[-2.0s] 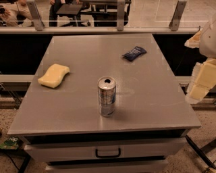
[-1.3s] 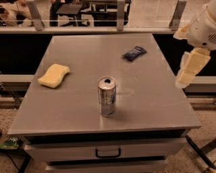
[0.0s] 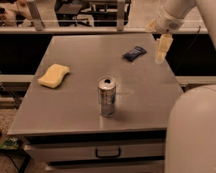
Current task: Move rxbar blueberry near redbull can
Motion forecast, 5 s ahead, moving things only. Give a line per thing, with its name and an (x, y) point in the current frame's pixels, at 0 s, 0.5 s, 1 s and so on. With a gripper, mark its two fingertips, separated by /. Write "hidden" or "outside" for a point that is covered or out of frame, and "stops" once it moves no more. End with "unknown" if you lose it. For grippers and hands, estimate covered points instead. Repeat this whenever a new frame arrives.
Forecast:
robot gripper: (146, 30)/(158, 63) (138, 31)/(152, 62) (132, 34)/(149, 62) (128, 37)/(147, 63) (124, 39)/(146, 62) (127, 47)/(141, 61) (131, 52)/(140, 60) (130, 51)/(137, 57) (129, 50)/(136, 56) (128, 49)/(134, 55) (129, 49)/(134, 55)

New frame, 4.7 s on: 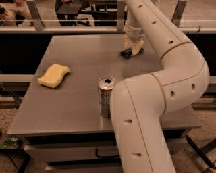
dark blue RXBAR snack bar: (132, 52) (132, 52) (132, 51) (134, 49) (135, 50) (135, 60) (135, 71) (134, 75) (134, 76) (131, 80) (128, 84)
robot gripper: (128, 49)/(134, 55) (129, 48)/(134, 55) (129, 48)/(134, 54) (130, 47)/(135, 53) (132, 47)/(137, 53) (131, 58)/(138, 65) (131, 69)/(139, 77) (130, 74)/(138, 82) (130, 74)/(138, 82) (126, 78)/(135, 86) (124, 83)/(133, 92)

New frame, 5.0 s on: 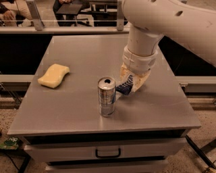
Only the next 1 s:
dark blue RXBAR snack bar: (128, 84) (127, 89) (130, 97)
robot gripper: (124, 83)/(133, 92) (119, 82)/(136, 96) (110, 74)/(153, 104)

